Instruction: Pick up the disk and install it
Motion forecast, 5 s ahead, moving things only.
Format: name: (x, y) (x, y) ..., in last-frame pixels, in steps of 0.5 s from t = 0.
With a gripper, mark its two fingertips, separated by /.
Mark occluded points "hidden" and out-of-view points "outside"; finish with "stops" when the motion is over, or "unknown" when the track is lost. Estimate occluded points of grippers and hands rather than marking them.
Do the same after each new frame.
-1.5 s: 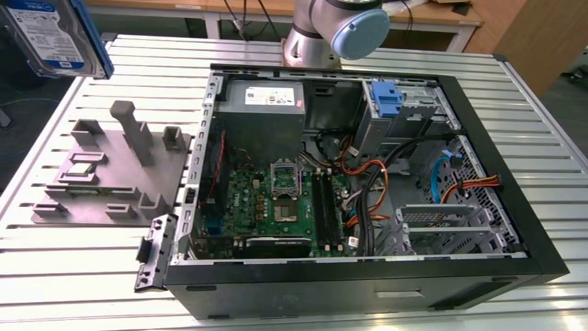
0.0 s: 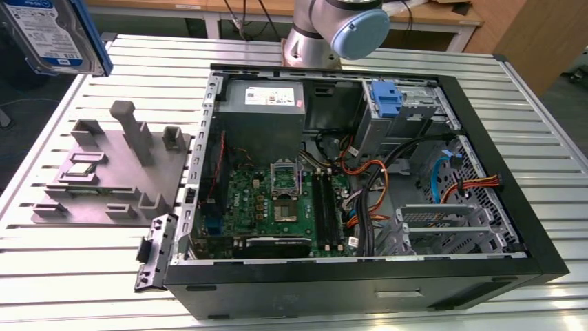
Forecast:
gripper: (2, 4)/outside (1, 3)/outside (0, 2)/outside outside outside outside outside outside outside stops

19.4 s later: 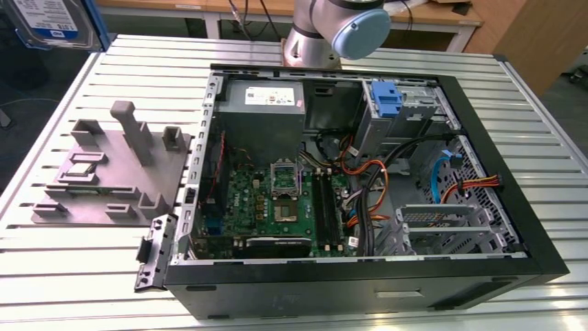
hard drive in blue caddy: (50, 12) (47, 13) (53, 14) (58, 15) (57, 16) (63, 17) (70, 17) (76, 18) (74, 21) (73, 23) (79, 23)

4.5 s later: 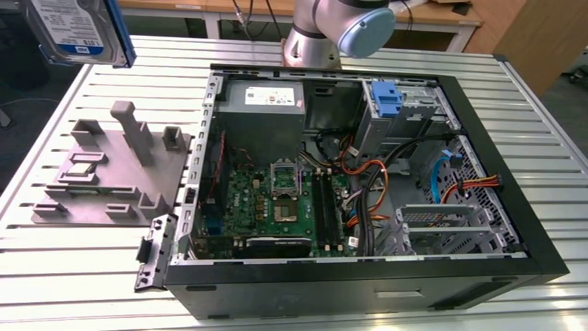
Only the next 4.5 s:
hard drive in blue caddy: (73, 23) (79, 23) (84, 24) (84, 25) (89, 26) (93, 28) (91, 30) (91, 32) (92, 34) (93, 37)

